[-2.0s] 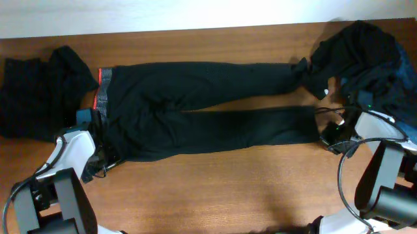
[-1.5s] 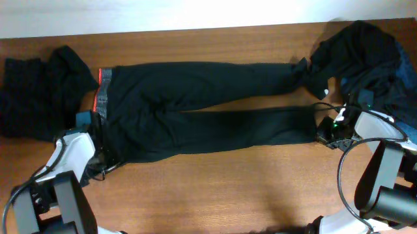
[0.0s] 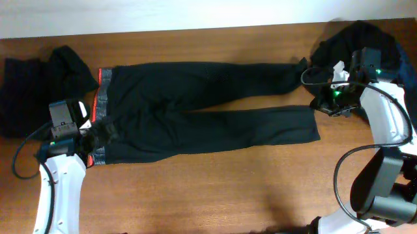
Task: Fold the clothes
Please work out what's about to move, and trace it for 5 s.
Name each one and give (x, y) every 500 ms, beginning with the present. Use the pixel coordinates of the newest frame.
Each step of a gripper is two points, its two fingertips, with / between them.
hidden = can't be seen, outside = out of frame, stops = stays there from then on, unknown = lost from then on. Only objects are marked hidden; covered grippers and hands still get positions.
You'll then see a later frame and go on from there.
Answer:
robot's left gripper: (78, 143)/(109, 128) (82, 139)/(113, 126) (65, 115)/(101, 103) (87, 70)/(120, 64) (107, 50)/(136, 46) (117, 57)/(144, 53) (124, 57)/(151, 54) (124, 68)/(150, 64) (124, 68)/(149, 64) (131, 69)/(141, 67) (136, 68)/(136, 68)
robot's right gripper: (311, 105)/(316, 107) (311, 104)/(317, 106) (301, 83)/(318, 85) (295, 62)/(319, 64) (275, 50)/(297, 50) (267, 58)/(286, 57) (266, 64)/(286, 64) (266, 65)/(284, 65) (267, 72)/(281, 72) (274, 72)/(274, 72) (275, 71)/(275, 71)

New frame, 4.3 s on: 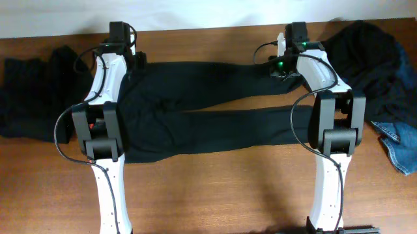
black leggings with red-trimmed waistband: (190, 109) (190, 109) (189, 106) (188, 106) (188, 108) (190, 112) (197, 118) (203, 125) (212, 131) stops
robot's left gripper: (127, 69)/(146, 66) (136, 69)/(136, 69) (132, 57)/(132, 57) (124, 67)/(124, 67) (121, 69)/(121, 69) (120, 61)/(120, 61) (123, 87)/(123, 87) (116, 102)/(116, 102) (121, 125)/(121, 125) (123, 131)/(123, 131) (110, 134)/(130, 133)
robot's right gripper: (270, 72)/(278, 72) (274, 72)/(274, 72) (278, 56)/(278, 56) (280, 67)/(280, 67) (287, 69)/(287, 69) (295, 67)/(295, 67) (297, 77)/(297, 77) (306, 88)/(307, 88) (326, 96)/(326, 96) (319, 116)/(324, 117) (311, 112)/(333, 116)

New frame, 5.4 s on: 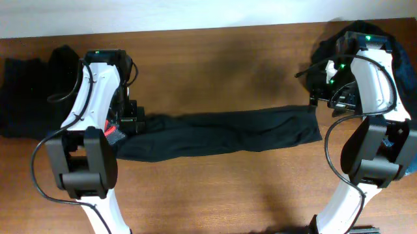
black leggings with red-trimmed waistband: (208, 134) (208, 134) (208, 134) (208, 134) (207, 134) (207, 133) (211, 130) (218, 126) (202, 129) (191, 130) (187, 131)
robot's left gripper: (103, 133)/(136, 131) (105, 99)/(139, 96) (123, 87)/(156, 87) (123, 87)/(156, 87) (123, 87)/(156, 87) (123, 87)/(156, 87) (122, 85)/(156, 85) (110, 79)/(144, 77) (76, 70)/(113, 63) stops
robot's right gripper: (310, 111)/(332, 115) (309, 101)/(329, 108) (307, 118)/(325, 127) (306, 123)/(323, 131) (304, 125)/(321, 133) (293, 128)/(302, 131) (300, 127)/(300, 127) (319, 99)/(319, 99) (285, 100)/(285, 100) (227, 105)/(227, 105) (207, 115)/(207, 115)

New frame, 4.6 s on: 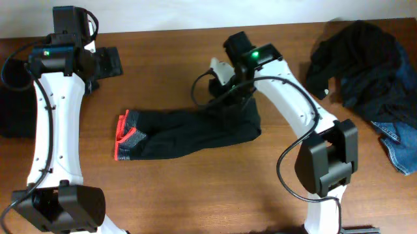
robot's left gripper: (75, 71)/(112, 64) (75, 71)/(112, 64) (75, 71)/(112, 64) (75, 71)/(112, 64) (75, 71)/(112, 64) (75, 71)/(112, 64) (75, 72)/(112, 64) (65, 75)/(102, 66) (63, 76)/(100, 66) (43, 83)/(80, 70) (77, 99)/(109, 86)
robot's right gripper: (219, 106)/(219, 106) (205, 116)/(205, 116) (184, 134)/(199, 124) (197, 122)/(197, 122) (203, 115)/(203, 115) (188, 126)/(188, 126) (181, 132)/(181, 132) (205, 108)/(205, 108) (196, 120)/(196, 120) (172, 138)/(172, 138) (196, 84)/(218, 79)

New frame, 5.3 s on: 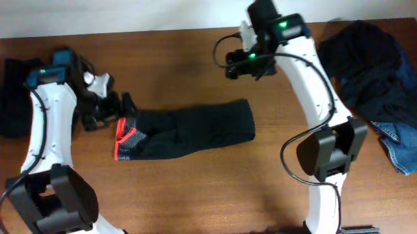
robot's left gripper: (110, 124)/(138, 113) (112, 122)/(139, 117) (124, 120)/(126, 120) (130, 131)/(132, 131) (130, 149)/(131, 149) (126, 160)/(126, 160) (118, 132)/(137, 127) (112, 129)/(134, 121) (111, 132)/(130, 124) (122, 130)/(138, 122) (137, 129)/(138, 129)
robot's right gripper: (227, 75)/(252, 72) (240, 72)/(266, 69) (240, 72)/(266, 69) (240, 72)/(266, 69) (240, 72)/(266, 69) (240, 72)/(266, 70) (239, 72)/(267, 69) (240, 73)/(268, 69) (258, 67)/(286, 66) (260, 66)/(288, 65) (261, 59)/(290, 58)

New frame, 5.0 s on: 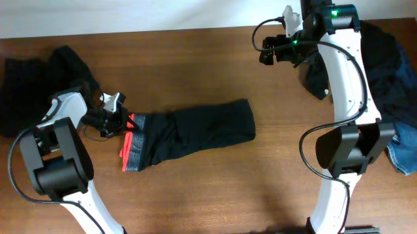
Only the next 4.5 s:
black leggings with red-trimmed waistband: (185, 133) (175, 128) (165, 115) (172, 109) (199, 115) (211, 122) (212, 124) stops
robot's left gripper: (137, 129)/(138, 129) (123, 119)/(124, 118) (106, 98)/(108, 97) (153, 78)/(155, 78) (193, 85)/(194, 85) (209, 101)/(222, 107) (223, 101)/(246, 115) (136, 60)/(165, 59) (113, 58)/(143, 54) (108, 58)/(140, 54)
robot's right gripper: (261, 59)/(290, 58) (270, 59)/(299, 60) (272, 60)/(301, 61) (272, 62)/(301, 63) (272, 62)/(301, 63) (281, 57)/(309, 59) (289, 59)/(318, 63) (272, 68)/(298, 80) (224, 105)/(252, 118) (205, 128)/(232, 141)

